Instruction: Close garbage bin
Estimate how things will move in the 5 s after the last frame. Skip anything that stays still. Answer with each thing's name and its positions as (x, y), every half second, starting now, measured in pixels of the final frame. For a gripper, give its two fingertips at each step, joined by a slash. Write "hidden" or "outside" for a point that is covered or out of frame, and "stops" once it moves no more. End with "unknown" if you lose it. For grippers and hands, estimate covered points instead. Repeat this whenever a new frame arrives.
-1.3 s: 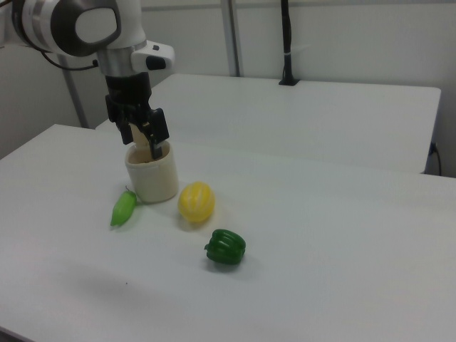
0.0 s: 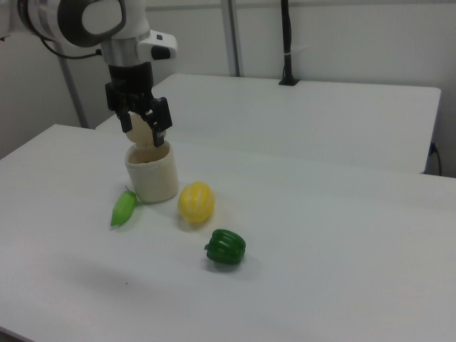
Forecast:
cream garbage bin lid: (145, 129) (145, 129) (145, 129) (145, 129) (145, 129) (145, 129) (145, 129) (145, 130) (145, 134) (146, 140) (147, 146)
gripper: (161, 146)/(131, 133) (158, 147)/(143, 141) (145, 144)/(145, 144) (146, 112)/(146, 112) (147, 88)/(147, 88) (151, 88)/(151, 88) (155, 100)/(155, 100) (142, 115)/(142, 115) (149, 120)/(149, 120) (148, 140)/(148, 140) (150, 155)/(149, 155)

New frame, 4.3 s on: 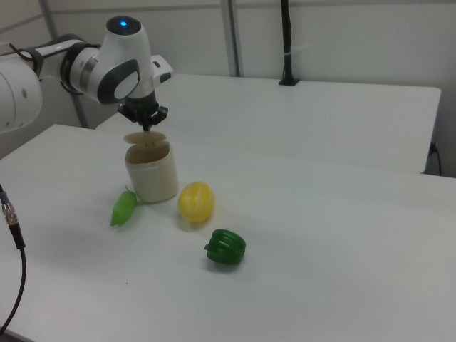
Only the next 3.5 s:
cream garbage bin lid: (145, 138) (147, 144) (148, 149) stops
gripper: (149, 133)/(149, 133) (150, 152)/(150, 152) (150, 156)/(149, 156) (150, 157)/(150, 157) (151, 147)/(151, 147) (152, 130)/(151, 130) (150, 139)/(145, 137) (157, 147)/(130, 133)

